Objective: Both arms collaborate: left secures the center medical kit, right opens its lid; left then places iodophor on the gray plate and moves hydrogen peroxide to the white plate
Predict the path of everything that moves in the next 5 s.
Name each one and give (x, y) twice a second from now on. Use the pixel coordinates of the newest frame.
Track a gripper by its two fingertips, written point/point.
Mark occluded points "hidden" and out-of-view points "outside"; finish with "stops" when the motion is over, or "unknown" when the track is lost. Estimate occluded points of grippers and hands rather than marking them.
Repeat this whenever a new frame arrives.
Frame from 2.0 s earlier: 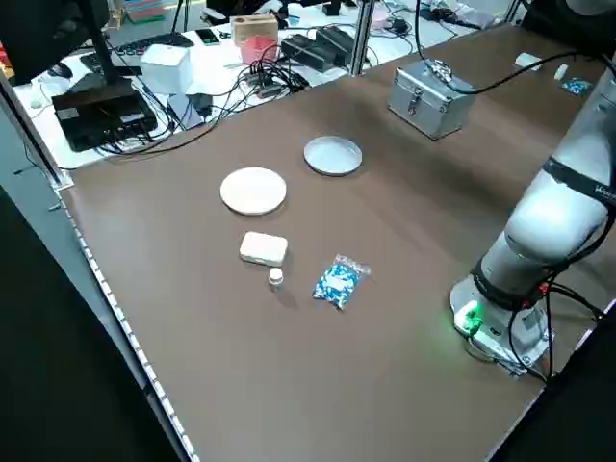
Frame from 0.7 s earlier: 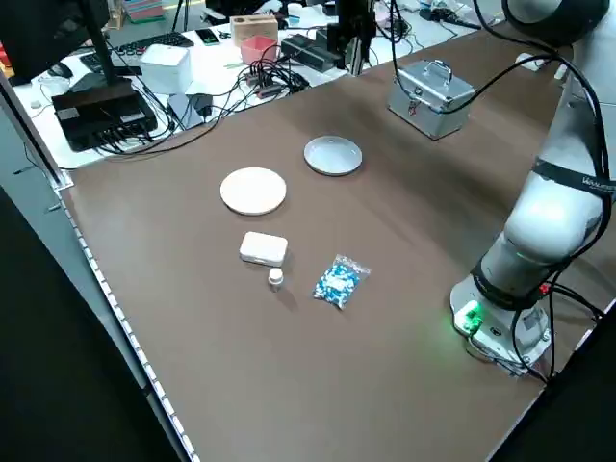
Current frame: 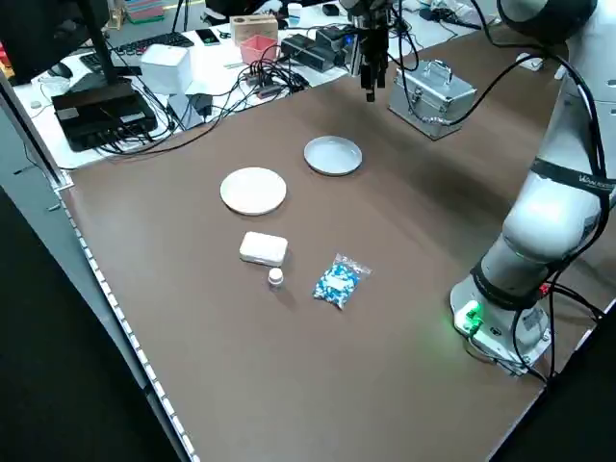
black robot gripper: (371, 101)/(381, 88) (391, 110)/(398, 100) (400, 112)/(407, 102) (404, 110)/(413, 100) (408, 111)/(417, 102) (411, 112)/(422, 103) stops

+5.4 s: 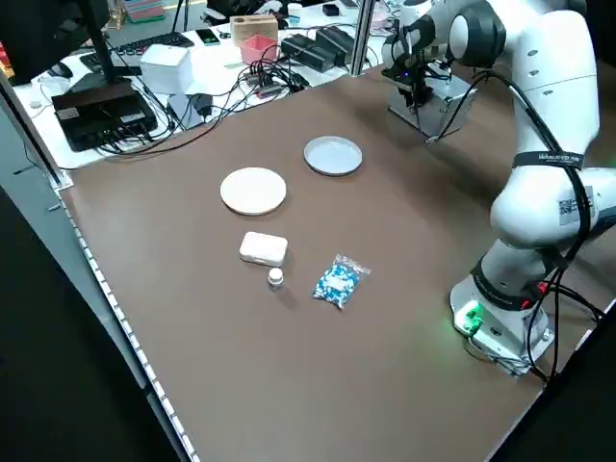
silver medical kit with hinged lid: (431, 99) (432, 98) (432, 97) (432, 96) (434, 93) (436, 89) (438, 87) stops
black robot gripper: (412, 111)/(424, 102) (412, 111)/(424, 102) (412, 111)/(424, 102) (412, 111)/(424, 102) (412, 110)/(424, 102) (412, 110)/(424, 102) (412, 110)/(424, 102) (410, 107)/(424, 101) (406, 97)/(424, 97) (402, 88)/(423, 93) (404, 80)/(427, 87)

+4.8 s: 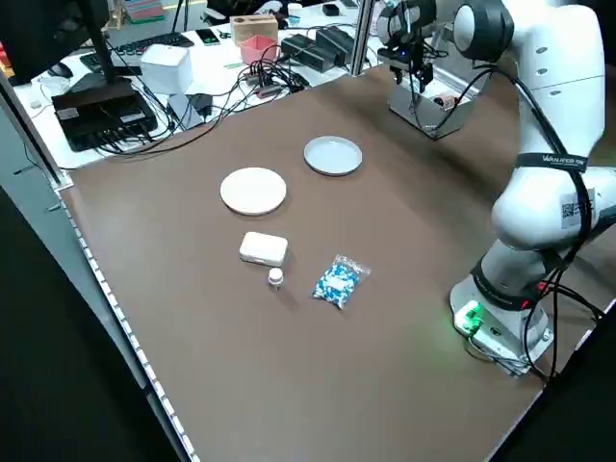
black robot gripper: (399, 83)/(423, 90) (411, 76)/(435, 82) (435, 77)/(459, 86) (443, 81)/(466, 90) (445, 85)/(467, 94) (446, 90)/(468, 98) (448, 95)/(467, 103) (450, 100)/(467, 107) stops

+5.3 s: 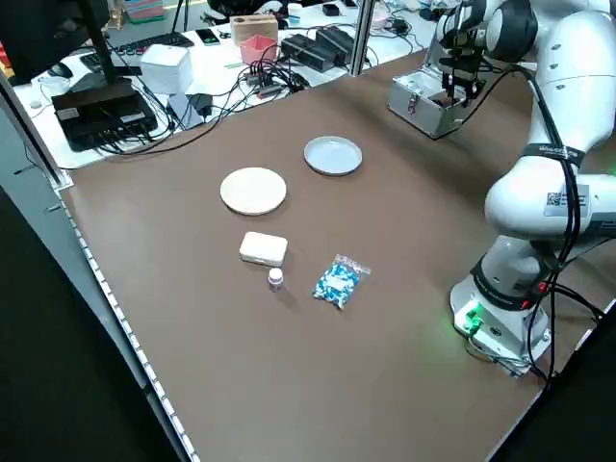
black robot gripper: (449, 99)/(465, 106) (447, 97)/(465, 104) (444, 94)/(463, 101) (440, 90)/(459, 97) (437, 86)/(456, 94) (439, 88)/(455, 96) (441, 92)/(455, 99) (442, 94)/(455, 102) (444, 96)/(456, 103) stops

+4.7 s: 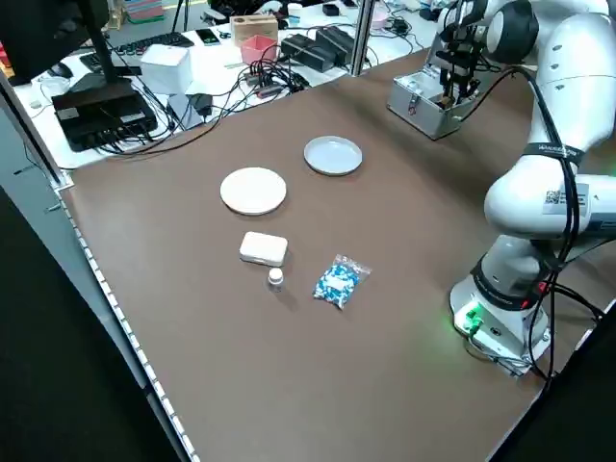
brown bottle with orange cap: (446, 102) (446, 102) (446, 100) (440, 87) (434, 74) (421, 65) (392, 65) (363, 65) (344, 64) (340, 62) (335, 69)
black robot gripper: (446, 99)/(458, 104) (446, 100)/(458, 104) (446, 98)/(457, 103) (440, 84)/(451, 89) (434, 69)/(445, 75) (421, 59)/(431, 65) (393, 59)/(403, 65) (364, 58)/(375, 65) (345, 57)/(356, 64) (340, 55)/(351, 62) (334, 62)/(345, 70)

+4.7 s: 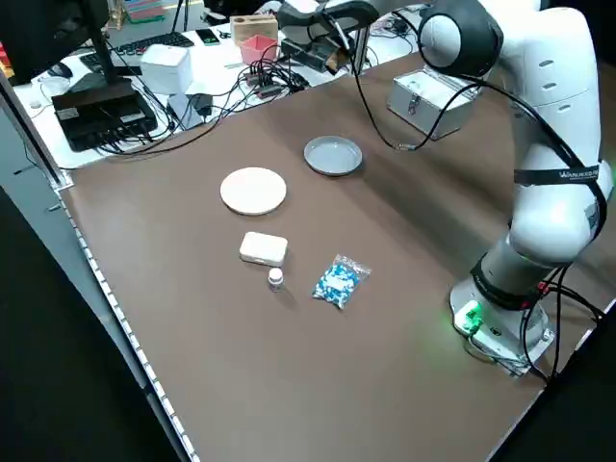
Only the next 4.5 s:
brown bottle with orange cap: (338, 61) (332, 77) (332, 96) (334, 117) (337, 138) (336, 145) stops
black robot gripper: (337, 54)/(348, 62) (331, 69)/(341, 77) (330, 89)/(340, 97) (332, 111)/(342, 118) (333, 133)/(344, 140) (331, 140)/(342, 146) (329, 137)/(343, 144) (333, 125)/(347, 132) (346, 94)/(359, 100) (359, 63)/(371, 68)

